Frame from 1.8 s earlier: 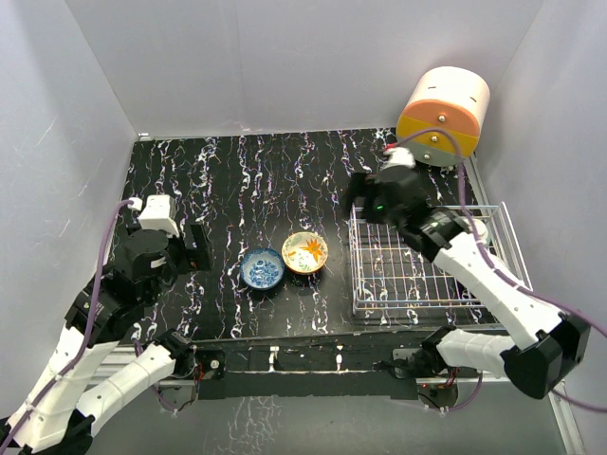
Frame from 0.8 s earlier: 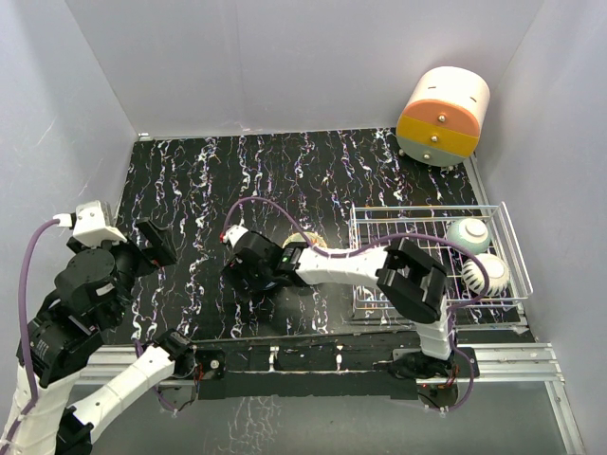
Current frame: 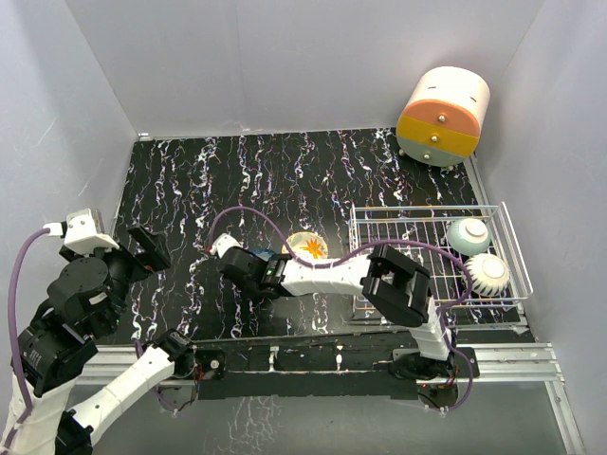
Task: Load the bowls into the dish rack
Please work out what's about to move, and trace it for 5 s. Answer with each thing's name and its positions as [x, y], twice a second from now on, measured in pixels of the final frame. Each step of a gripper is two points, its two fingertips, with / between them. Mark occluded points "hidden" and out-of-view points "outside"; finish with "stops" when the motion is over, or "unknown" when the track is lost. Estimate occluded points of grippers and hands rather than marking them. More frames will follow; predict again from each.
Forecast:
blue and white floral bowl: [262, 268] [263, 263] [336, 234] [387, 218] [375, 241] [381, 251] [387, 257] [392, 259] [403, 261] [408, 263] [408, 264]
left gripper: [166, 235]/[167, 265] [161, 239]/[163, 269] [164, 237]/[165, 268] [166, 236]/[167, 266] [167, 236]/[168, 266] [168, 236]/[169, 266] [169, 236]/[170, 266] [172, 237]/[173, 267] [178, 236]/[178, 266] [189, 235]/[189, 264] [196, 237]/[195, 266]
right gripper: [250, 292]/[256, 285] [244, 279]/[250, 274] [323, 236]/[328, 236] [380, 208]/[385, 213] [373, 228]/[378, 232] [381, 233]/[385, 238] [390, 234]/[396, 242] [403, 234]/[414, 252] [415, 234]/[429, 249] [407, 241]/[423, 250] [400, 246]/[415, 252]

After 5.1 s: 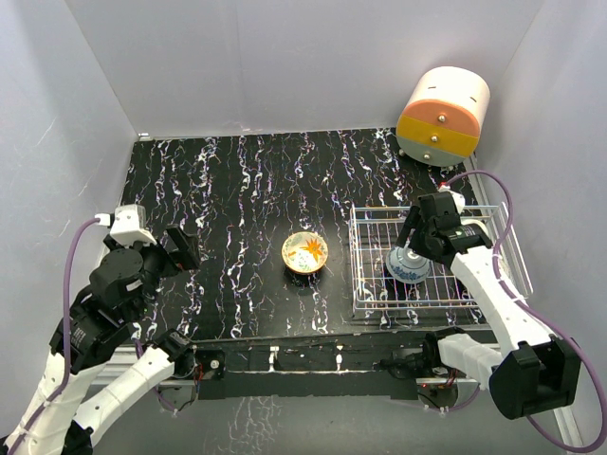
blue and white floral bowl: [408, 264] [408, 264] [409, 262] [410, 246] [425, 238] stops
left gripper: [197, 237]/[196, 266] [196, 240]/[195, 269] [193, 244]/[192, 273] [191, 247]/[191, 274] [190, 247]/[189, 275] [189, 247]/[188, 275] [177, 243]/[178, 273] [166, 241]/[169, 273] [160, 248]/[163, 279] [158, 252]/[160, 282] [158, 253]/[160, 283]
right gripper: [399, 246]/[415, 252] [398, 248]/[414, 253] [401, 248]/[415, 253] [403, 232]/[418, 238] [418, 223]/[432, 230] [411, 220]/[429, 231] [345, 235]/[364, 238] [291, 252]/[310, 249] [276, 278]/[293, 273] [281, 276]/[293, 270] [286, 272]/[292, 268]

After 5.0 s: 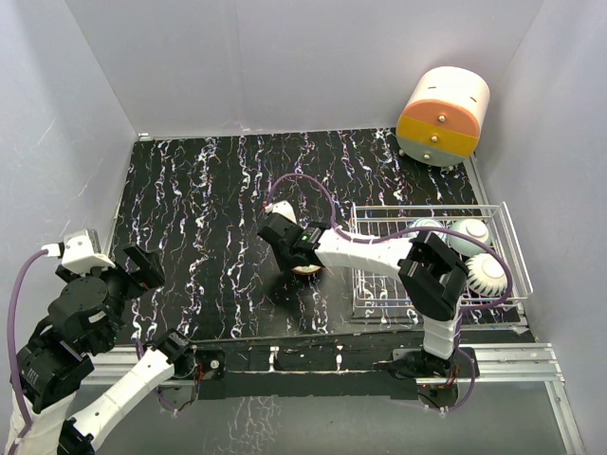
cream bowl with orange flower: [304, 252] [305, 250] [303, 244] [308, 228] [349, 203] [372, 223] [380, 242] [384, 246] [387, 246] [391, 249] [383, 249]
left gripper: [158, 253]/[160, 283] [158, 253]/[160, 283] [158, 254]/[159, 284] [157, 254]/[159, 284] [159, 252]/[161, 282] [163, 249]/[165, 280] [163, 249]/[165, 280] [164, 249]/[165, 280] [166, 248]/[167, 280] [170, 250]/[170, 281] [172, 250]/[173, 281]
right gripper: [286, 272]/[292, 268] [286, 267]/[292, 265] [289, 258]/[295, 255] [299, 229]/[303, 233] [348, 201]/[352, 205] [373, 217]/[377, 222] [381, 234]/[385, 237] [384, 236]/[388, 239] [390, 238]/[395, 239] [396, 242]/[401, 243] [391, 244]/[396, 245]

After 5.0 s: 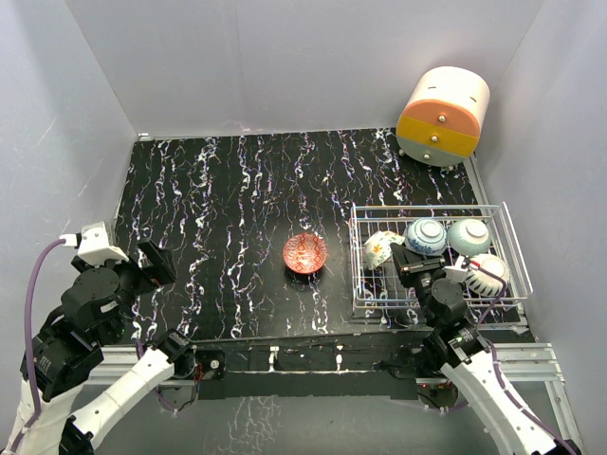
cream bowl with orange flower: [383, 249] [382, 243] [387, 237] [385, 239] [382, 241] [379, 250] [379, 250] [379, 250] [379, 250] [379, 249] [385, 255]
right gripper: [391, 244]/[396, 245] [390, 237]/[395, 238] [395, 232]/[400, 233] [395, 236]/[399, 237] [392, 252]/[402, 255] [393, 251]/[402, 263] [386, 230]/[403, 243] [375, 238]/[395, 245] [364, 247]/[385, 247] [367, 244]/[385, 245] [373, 248]/[391, 251]

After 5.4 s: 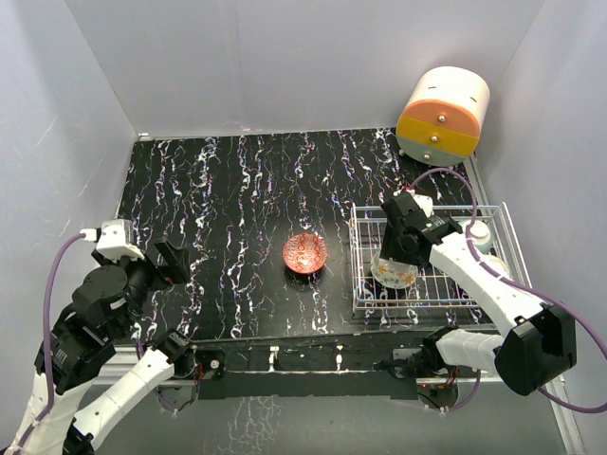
cream bowl with orange flower: [394, 268] [416, 275] [433, 279] [441, 282] [441, 282] [441, 282] [441, 282] [441, 282] [441, 282] hidden [441, 282]
blue zigzag bowl with red interior: [304, 253] [304, 253] [304, 253] [304, 253] [304, 253] [304, 253] [304, 253] [304, 253] [304, 253] [304, 251] [303, 234]
left gripper: [188, 249]/[187, 280] [199, 251]/[195, 282] [206, 253]/[199, 285] [209, 253]/[202, 286] [213, 252]/[206, 282] [202, 236]/[197, 267] [185, 229]/[183, 261] [181, 232]/[180, 264] stops
right gripper: [382, 258]/[399, 264] [403, 259]/[420, 267] [418, 258]/[435, 269] [422, 250]/[440, 262] [417, 230]/[436, 242] [342, 234]/[362, 237] [288, 262]/[307, 256] [282, 274]/[296, 267] [287, 275]/[293, 270] [289, 274]/[295, 270] [289, 243]/[294, 245]

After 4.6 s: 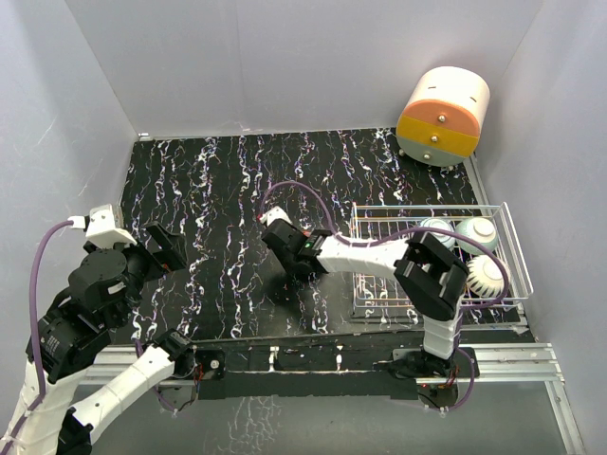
blue zigzag bowl with red interior: [303, 250] [303, 230] [359, 213] [375, 233] [374, 243] [374, 247] [377, 254] [383, 257] [388, 259] [393, 260] [395, 261]
left gripper: [184, 235]/[183, 266] [183, 237]/[182, 268] [184, 238]/[183, 269] [184, 238]/[183, 269] [185, 239]/[184, 270] [187, 239]/[186, 269] [191, 240]/[189, 269] [192, 240]/[191, 268] [194, 239]/[192, 267] [197, 239]/[195, 267] [203, 240]/[201, 266]
right gripper: [289, 274]/[295, 270] [289, 236]/[294, 240] [349, 207]/[354, 212] [372, 220]/[376, 225] [373, 230]/[377, 234] [375, 233]/[379, 237] [387, 236]/[390, 241] [396, 238]/[400, 245] [401, 235]/[413, 253] [398, 215]/[415, 232] [344, 202]/[363, 209]

